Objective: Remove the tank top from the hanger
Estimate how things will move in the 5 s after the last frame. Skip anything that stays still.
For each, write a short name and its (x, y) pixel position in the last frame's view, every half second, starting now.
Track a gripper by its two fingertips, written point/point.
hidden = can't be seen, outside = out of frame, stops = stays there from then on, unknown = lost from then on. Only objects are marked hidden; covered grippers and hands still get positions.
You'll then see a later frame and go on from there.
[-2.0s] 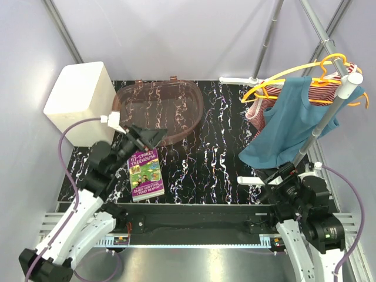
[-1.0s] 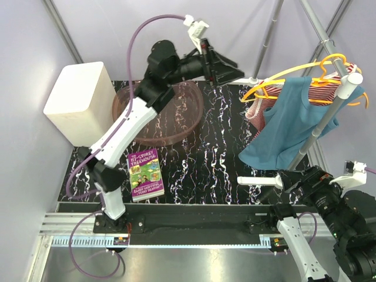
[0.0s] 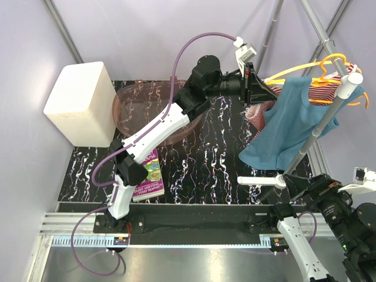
blue tank top: (289, 125) (289, 125) (289, 125) (289, 125) (289, 126) (289, 125) (291, 126) (283, 119) (247, 138) (214, 158) (210, 164)
orange plastic hanger: (311, 87) (312, 87) (312, 87) (311, 87) (311, 86) (311, 86) (311, 87) (300, 82) (256, 105) (217, 128) (213, 135)
robot's left gripper: (275, 94)/(276, 96) (270, 84)/(276, 90) (268, 73)/(274, 77) (266, 79)/(273, 84) (276, 99)/(280, 103) (280, 100)/(281, 101) (279, 95)/(280, 96) (264, 90)/(265, 91) (215, 115)/(216, 116) (181, 141)/(181, 142) (185, 144)/(186, 145)
robot's right gripper: (286, 174)/(305, 180) (291, 176)/(309, 181) (299, 179)/(316, 184) (303, 181)/(318, 186) (301, 180)/(316, 186) (303, 181)/(317, 186) (300, 180)/(315, 186) (299, 179)/(315, 184) (277, 174)/(296, 175) (249, 156)/(265, 153) (238, 127)/(253, 127)

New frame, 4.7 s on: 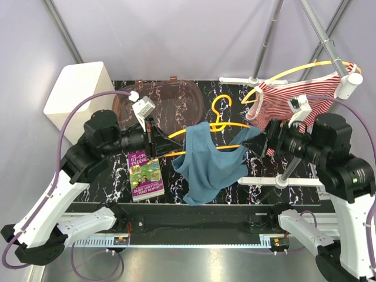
blue tank top: (212, 163) (209, 165) (207, 166) (208, 166) (211, 164) (214, 163) (215, 163) (209, 161) (193, 156) (150, 123) (163, 91)
orange plastic hanger: (213, 135) (213, 136) (213, 137) (216, 135) (223, 133) (226, 132) (229, 133) (237, 138) (247, 143) (249, 144) (245, 145)
robot's left gripper: (181, 144)/(181, 145) (187, 144)/(188, 145) (188, 145)/(189, 146) (188, 143)/(189, 143) (181, 112)/(189, 123) (206, 128)/(214, 134) (207, 132)/(220, 138) (217, 134)/(217, 134) (176, 116)/(176, 116) (152, 63)/(152, 63) outside
robot's right gripper: (243, 142)/(258, 141) (229, 127)/(244, 126) (220, 120)/(229, 120) (222, 117)/(222, 117) (234, 113)/(234, 113) (241, 113)/(241, 113) (244, 114)/(244, 114) (249, 116)/(249, 116) (265, 127)/(265, 127) (272, 126)/(272, 126) (269, 128)/(269, 128)

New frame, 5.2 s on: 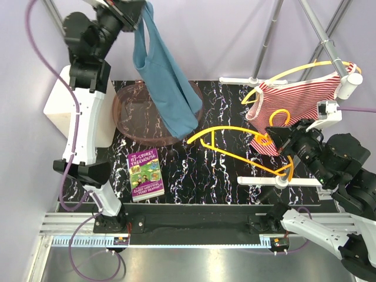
blue tank top: (167, 82) (160, 108) (163, 119) (178, 127) (180, 129) (170, 114) (162, 120) stops
orange plastic hanger: (244, 145) (240, 145) (236, 153) (241, 168) (242, 172) (241, 172) (239, 172) (237, 172) (238, 171) (234, 154) (254, 120)
robot's left gripper: (143, 0)/(143, 0) (150, 69)/(156, 69) (153, 101)/(167, 100) (199, 116)/(205, 128) (200, 126)/(203, 129) (156, 71)/(159, 71) (154, 104)/(169, 104) (208, 147)/(218, 159) (212, 159)/(221, 170) (213, 159)/(214, 160) (223, 121)/(223, 121)
robot's right gripper: (268, 127)/(268, 127) (262, 126)/(262, 126) (252, 132)/(252, 132) (250, 149)/(250, 149) (251, 153)/(251, 153) (248, 151)/(248, 151) (245, 151)/(245, 151) (241, 152)/(241, 152) (245, 151)/(245, 151) (250, 144)/(267, 142) (320, 146)/(333, 148)

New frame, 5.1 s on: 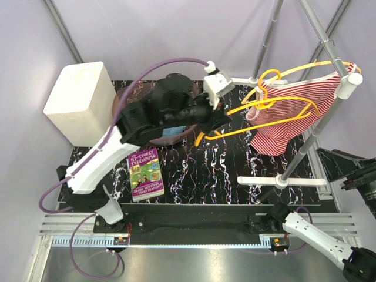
orange plastic hanger: (260, 111) (305, 102) (325, 101) (330, 104) (322, 105) (313, 111) (318, 108) (316, 109) (319, 107) (316, 105) (326, 102)
red and white striped tank top: (292, 107) (292, 107) (292, 107) (292, 107) (292, 107) (292, 107) (292, 107) (293, 106) (286, 105) (261, 101) (243, 106)
yellow wavy hanger: (305, 78) (305, 78) (305, 78) (305, 78) (305, 78) (305, 78) (306, 77) (307, 73) (301, 70) (279, 59) (255, 71)
robot's left gripper: (231, 118)/(231, 119) (272, 109)/(273, 110) (293, 108)/(294, 109) (298, 111)/(299, 112) (289, 114)/(297, 130) (256, 60)/(270, 80) (255, 70)/(268, 84) (262, 83)/(263, 85) (262, 78)/(263, 79) (240, 54)/(241, 55) (218, 65)/(219, 66)
robot's right gripper: (319, 147)/(332, 148) (310, 147)/(323, 148) (312, 146)/(324, 148) (307, 147)/(319, 149) (302, 145)/(314, 148) (301, 146)/(314, 149) (301, 146)/(313, 149) (301, 146)/(314, 150) (302, 149)/(316, 152) (302, 149)/(316, 152) (277, 135)/(296, 135)

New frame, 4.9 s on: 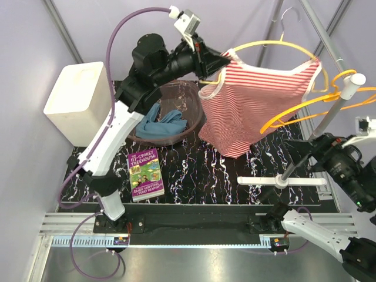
orange plastic hanger: (323, 102) (335, 99) (333, 100) (330, 101) (329, 103) stops
red and white striped tank top: (254, 99) (206, 130) (195, 148) (195, 150) (196, 150) (200, 142) (203, 136) (202, 135) (196, 133) (176, 135) (183, 141)
yellow wavy hanger: (268, 62) (213, 102) (198, 123) (197, 126) (199, 127) (211, 116) (211, 108) (209, 109) (206, 110) (209, 115) (206, 98)
robot's left gripper: (227, 56)/(228, 57) (176, 102)/(177, 103) (165, 122)/(166, 123) (163, 126)/(165, 127) (169, 125)/(170, 126) (153, 110)/(166, 115) (153, 122)/(162, 124) (168, 126)/(173, 127) (156, 114)/(156, 114) (123, 102)/(123, 102) (135, 120)/(135, 120)
robot's right gripper: (284, 139)/(302, 140) (237, 115)/(258, 110) (196, 98)/(213, 96) (197, 105)/(207, 105) (203, 101)/(203, 101) (218, 87)/(218, 87) (222, 80)/(222, 80) (221, 82)/(221, 82) (225, 84)/(225, 84) (232, 90)/(232, 90) (237, 74)/(237, 74)

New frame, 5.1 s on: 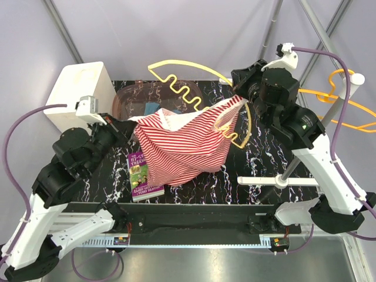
orange plastic hanger: (328, 103) (327, 101) (327, 101) (323, 102) (322, 102) stops
red and white striped tank top: (184, 142) (191, 136) (184, 124) (191, 128) (200, 136) (202, 143) (192, 149) (162, 89) (162, 95) (164, 113) (163, 120)
yellow wavy hanger: (206, 96) (178, 72) (177, 43) (189, 43) (201, 58) (207, 45) (204, 35) (239, 33) (226, 39) (215, 55) (207, 81)
robot's left gripper: (138, 121)/(138, 121) (180, 131)/(180, 131) (180, 147)/(180, 147) (174, 149)/(174, 149) (160, 154)/(160, 154) (164, 159)/(164, 159) (186, 110)/(186, 110) (152, 5)/(152, 5) (138, 0)/(138, 0) (145, 93)/(159, 88) (128, 101)/(145, 99)
robot's right gripper: (236, 73)/(236, 73) (205, 54)/(205, 54) (208, 29)/(208, 29) (225, 22)/(225, 22) (237, 30)/(237, 30) (249, 24)/(249, 24) (233, 13)/(233, 13) (287, 3)/(287, 3) (270, 11)/(271, 11) (253, 29)/(253, 29) (232, 56)/(232, 56)

